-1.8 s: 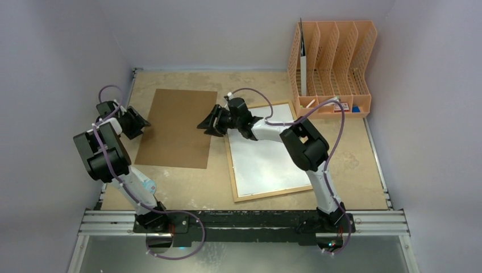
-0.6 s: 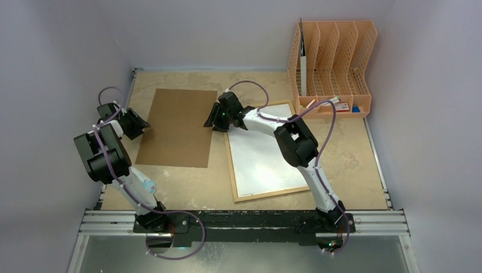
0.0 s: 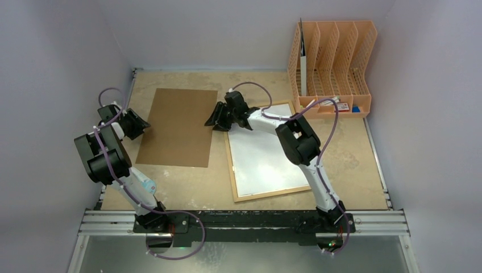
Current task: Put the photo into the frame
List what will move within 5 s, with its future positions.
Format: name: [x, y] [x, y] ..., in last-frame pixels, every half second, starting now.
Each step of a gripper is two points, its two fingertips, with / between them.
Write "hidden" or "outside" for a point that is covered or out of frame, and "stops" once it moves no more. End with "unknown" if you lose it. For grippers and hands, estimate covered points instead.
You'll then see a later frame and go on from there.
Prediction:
brown backing board: [179, 127] [181, 120] [198, 121] [216, 128] [219, 130] [219, 129] [217, 126] [216, 121] [242, 95] [270, 70] [280, 70]
robot's left gripper: [147, 134]/[153, 129] [149, 134]/[155, 128] [170, 133]/[177, 129] [181, 138]/[188, 133] [183, 141]/[192, 134] [184, 142]/[193, 135] [184, 141]/[192, 135] [183, 140]/[191, 134] [181, 145]/[194, 137] [206, 152]/[216, 147] [226, 150]/[233, 149]
robot's right gripper: [204, 125]/[211, 129] [201, 113]/[207, 117] [224, 112]/[230, 115] [242, 125]/[249, 128] [245, 125]/[255, 129] [240, 126]/[249, 129] [233, 115]/[238, 116] [231, 123]/[231, 123] [249, 103]/[249, 103] [281, 82]/[281, 82] [290, 85]/[290, 85]

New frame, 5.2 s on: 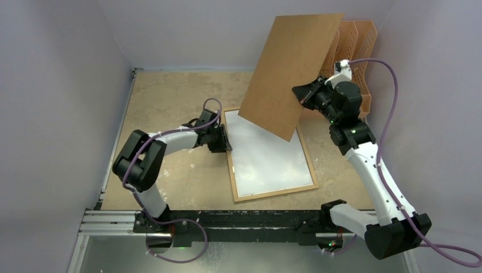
brown backing board: [285, 73] [287, 77] [263, 104] [248, 123] [243, 131] [240, 133] [240, 135] [238, 135] [238, 136] stops
wooden picture frame: [267, 149] [249, 144] [243, 142] [241, 141] stops
robot's left gripper: [226, 150]/[231, 149] [209, 140]/[213, 139] [200, 138]/[208, 136] [193, 132]/[201, 129] [199, 141]/[204, 139] stops
robot's right gripper: [294, 87]/[294, 87] [295, 91]/[295, 91] [274, 113]/[274, 113] [263, 126]/[263, 126] [261, 132]/[261, 132] [257, 135]/[257, 135] [258, 138]/[258, 138] [254, 139]/[256, 141] [256, 139]/[262, 142] [257, 142]/[267, 146] [262, 143]/[273, 146]

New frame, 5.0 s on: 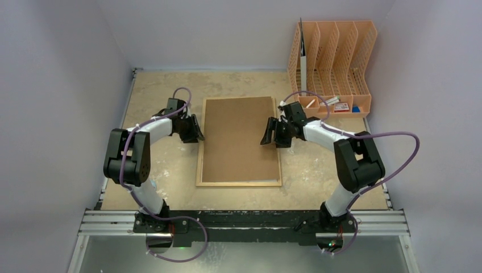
robot's left gripper: [198, 140]/[204, 138] [197, 141]/[204, 139] [195, 142]/[204, 138] [198, 142]/[206, 139] [198, 142]/[208, 138] [200, 143]/[210, 139] [201, 144]/[211, 140] [195, 135]/[208, 129] [196, 127]/[208, 122] [202, 118]/[211, 114] [198, 114]/[208, 109]
robot's right gripper: [262, 143]/[274, 146] [264, 143]/[276, 145] [268, 143]/[279, 145] [262, 142]/[270, 144] [266, 140]/[277, 142] [267, 149]/[278, 152] [267, 149]/[276, 152] [266, 123]/[277, 127] [263, 108]/[274, 111] [261, 109]/[271, 112] [265, 97]/[277, 99]

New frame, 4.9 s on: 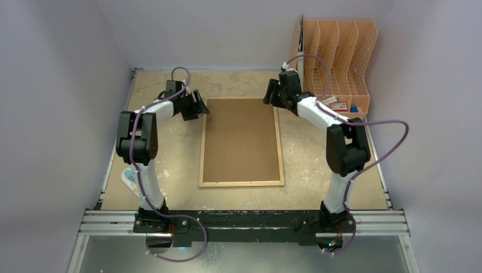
brown backing board: [241, 140] [241, 140] [242, 141] [242, 143] [238, 142] [232, 136] [227, 131] stops
wooden picture frame: [241, 141] [241, 141] [242, 142] [242, 144] [238, 142] [232, 137] [227, 132] stops
robot's left gripper: [198, 116]/[209, 111] [203, 91]/[213, 88] [212, 95]/[220, 93] [210, 102]/[218, 101] [198, 107]/[206, 106] [177, 124]/[188, 122] [173, 149]/[187, 144] [178, 139]/[190, 135] stops
robot's right gripper: [265, 100]/[276, 102] [261, 121]/[274, 121] [241, 176]/[250, 170] [240, 207]/[249, 200] [245, 187]/[258, 185] [250, 171]/[263, 171] [263, 141]/[276, 144] [263, 138]/[276, 141] [262, 135]/[274, 138] stops

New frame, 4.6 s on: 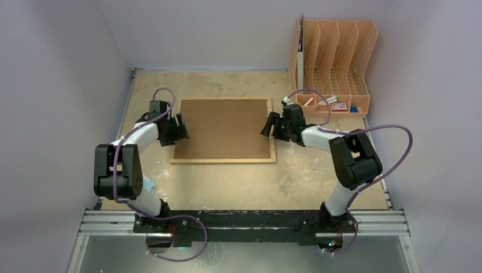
robot's left gripper: [175, 142]/[189, 137] [179, 142]/[190, 137] [175, 136]/[190, 131] [170, 139]/[185, 133] [168, 151]/[182, 142] [190, 174]/[203, 165] [192, 165]/[204, 156] [192, 164]/[204, 155] [191, 164]/[204, 153] [192, 162]/[204, 151] [190, 143]/[201, 133]
robot's right gripper: [261, 134]/[273, 136] [261, 134]/[273, 137] [262, 134]/[274, 137] [266, 138]/[279, 141] [252, 89]/[265, 91] [242, 89]/[254, 89] [244, 100]/[257, 98] [245, 100]/[258, 98] [237, 85]/[250, 82] [240, 98]/[252, 95] [251, 111]/[263, 109]

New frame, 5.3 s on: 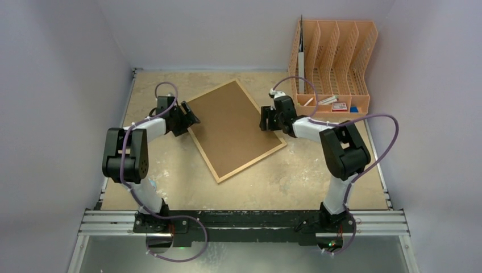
brown backing board: [230, 127] [234, 133] [238, 139] stops
wooden picture frame: [230, 128] [234, 134] [238, 139] stops
robot's left gripper: [190, 130]/[201, 122] [195, 128]/[206, 121] [192, 143]/[203, 135] [197, 156]/[201, 153] stops
robot's right gripper: [258, 126]/[270, 125] [263, 149]/[275, 147] [236, 135]/[242, 133] [203, 159]/[203, 159] [199, 165]/[200, 165] [202, 162]/[202, 162] [203, 160]/[203, 161] stops

